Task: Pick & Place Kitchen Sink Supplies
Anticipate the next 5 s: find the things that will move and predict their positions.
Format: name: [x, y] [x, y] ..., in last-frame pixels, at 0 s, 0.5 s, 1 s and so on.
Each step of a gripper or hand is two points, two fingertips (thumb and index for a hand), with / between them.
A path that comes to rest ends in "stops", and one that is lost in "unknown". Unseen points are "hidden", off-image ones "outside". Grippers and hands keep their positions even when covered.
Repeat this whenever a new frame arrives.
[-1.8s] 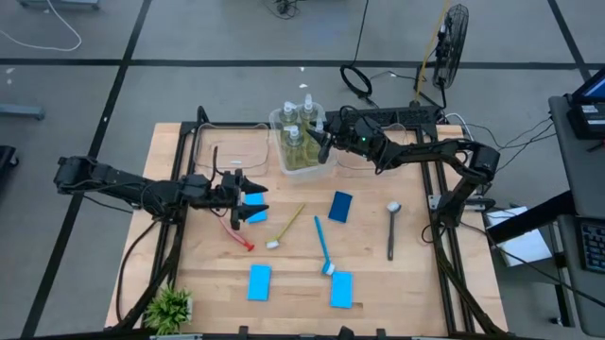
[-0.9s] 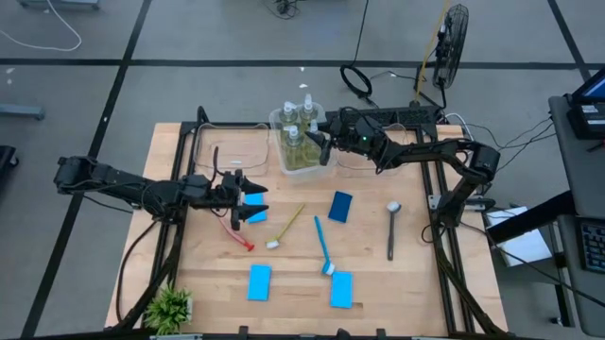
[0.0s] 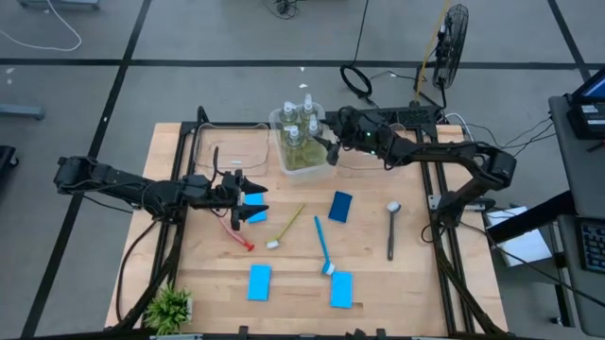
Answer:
robot's left gripper: [269, 190]/[269, 207] [269, 190]/[269, 207] [269, 202]/[265, 219] [267, 211]/[261, 228] [266, 216]/[259, 232] [266, 216]/[259, 232] [266, 216]/[259, 232] [266, 212]/[259, 229] [247, 204]/[239, 222] [238, 203]/[232, 221] [241, 208]/[235, 225]
robot's right gripper: [313, 136]/[319, 122] [331, 138]/[336, 123] [361, 157]/[366, 144] [364, 182]/[368, 171] [358, 207]/[364, 201] [349, 206]/[360, 204] [351, 204]/[363, 202] [347, 208]/[358, 210] stops

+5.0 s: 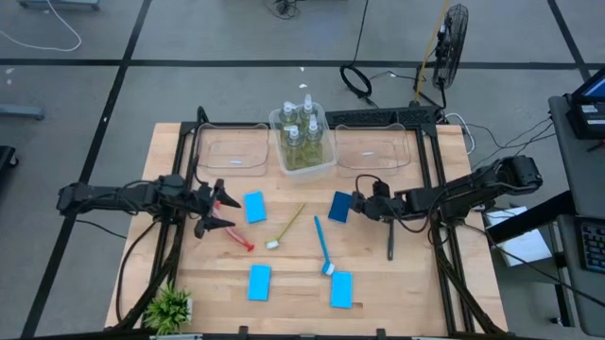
human hand: outside outside [115, 334]/[135, 295] [142, 286]/[138, 237] [67, 275]/[45, 251] [29, 267]/[2, 268] [32, 248]/[1, 269] [34, 238]/[0, 270] outside outside outside
robot's right gripper: [348, 204]/[357, 209] [342, 204]/[351, 208] [339, 210]/[347, 212] [339, 210]/[347, 212] [339, 210]/[347, 213] [338, 210]/[345, 212] [336, 211]/[344, 213] [335, 215]/[342, 216] [336, 215]/[343, 216] [336, 212]/[343, 214] [345, 204]/[354, 205]

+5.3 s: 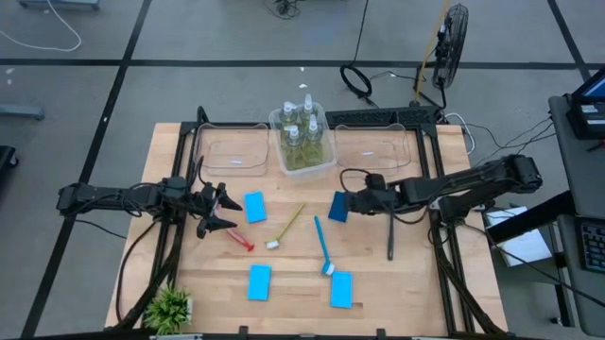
blue sponge with dark scouring side: [340, 207] [340, 207] [339, 207] [339, 207] [340, 207] [344, 208] [346, 210] [347, 208] [331, 203] [319, 203] [314, 203]
robot's right gripper: [348, 204]/[358, 205] [344, 206]/[354, 208] [343, 210]/[353, 211] [343, 207]/[353, 208] [348, 209]/[357, 210] [360, 214]/[363, 215] [360, 218]/[360, 218] [354, 209]/[354, 209] [337, 204]/[337, 204] [325, 204]/[325, 204] [322, 206]/[322, 206]

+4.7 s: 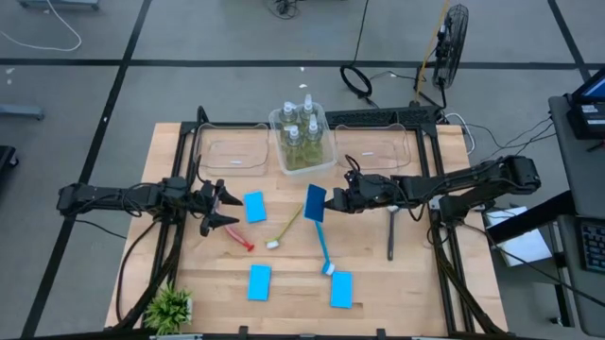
blue sponge with dark scouring side: [315, 203] [314, 203] [311, 200] [304, 195] [292, 188] [291, 187] [292, 191] [292, 193] [290, 196] [252, 171] [225, 153]
robot's left gripper: [244, 205]/[239, 221] [243, 200]/[237, 213] [238, 192]/[228, 202] [244, 188]/[237, 193] [261, 187]/[258, 197] [283, 192]/[285, 202] [293, 187]/[296, 196] [296, 193]/[296, 194] [294, 197]/[294, 197] [262, 173]/[263, 173] [226, 148]/[226, 149]
robot's right gripper: [322, 205]/[322, 205] [320, 205]/[320, 205] [317, 203]/[317, 203] [313, 196]/[313, 196] [297, 191]/[297, 191] [299, 187]/[299, 187] [300, 192]/[300, 192] [300, 194]/[300, 194] [299, 201]/[300, 199] [298, 211]/[301, 206] [298, 211]/[301, 206]

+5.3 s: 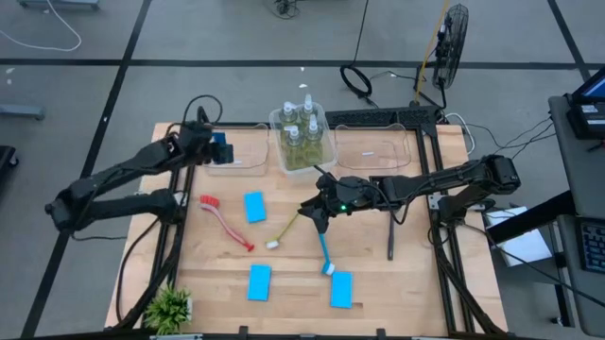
blue sponge with dark scouring side: [219, 148] [219, 150] [219, 152] [219, 154] [231, 160] stops
robot's left gripper: [223, 148]/[223, 148] [218, 150]/[218, 150] [216, 149]/[217, 149] [212, 148]/[220, 149] [225, 152]/[234, 154] [240, 186]/[247, 186] [240, 200]/[250, 200] [242, 208]/[253, 209] [243, 210]/[254, 210] [242, 207]/[253, 206] [246, 210]/[257, 209]
robot's right gripper: [298, 211]/[301, 206] [298, 210]/[301, 205] [298, 208]/[301, 203] [298, 208]/[301, 204] [298, 208]/[301, 204] [298, 206]/[301, 201] [300, 207]/[303, 202] [331, 195]/[333, 189] [363, 189]/[363, 184] [373, 190]/[372, 186] [368, 203]/[367, 198]

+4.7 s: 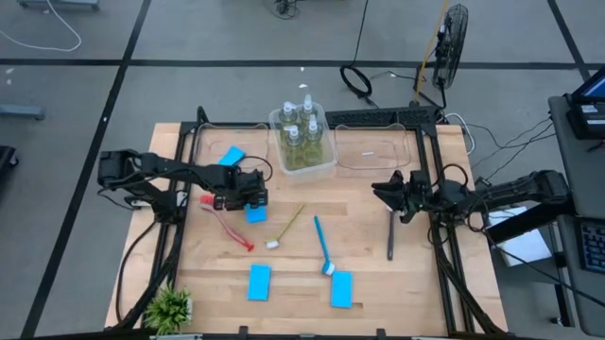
light blue sponge: [254, 207] [258, 208] [259, 204] [259, 198] [260, 191] [249, 178] [234, 150] [238, 141] [244, 145] [247, 150] [248, 151]
robot's left gripper: [243, 209]/[254, 208] [247, 209]/[258, 208] [252, 204]/[253, 204] [253, 204]/[253, 204] [256, 194]/[256, 194] [248, 177]/[248, 177] [228, 146]/[228, 146] [231, 139]/[231, 139] [238, 143]/[238, 143] [241, 148]/[241, 148] [241, 148]/[242, 149]
robot's right gripper: [373, 192]/[371, 187] [367, 208]/[366, 204] [367, 208]/[366, 204] [367, 208]/[366, 204] [379, 202]/[376, 198] [389, 200]/[385, 195] [394, 205]/[390, 200] stops

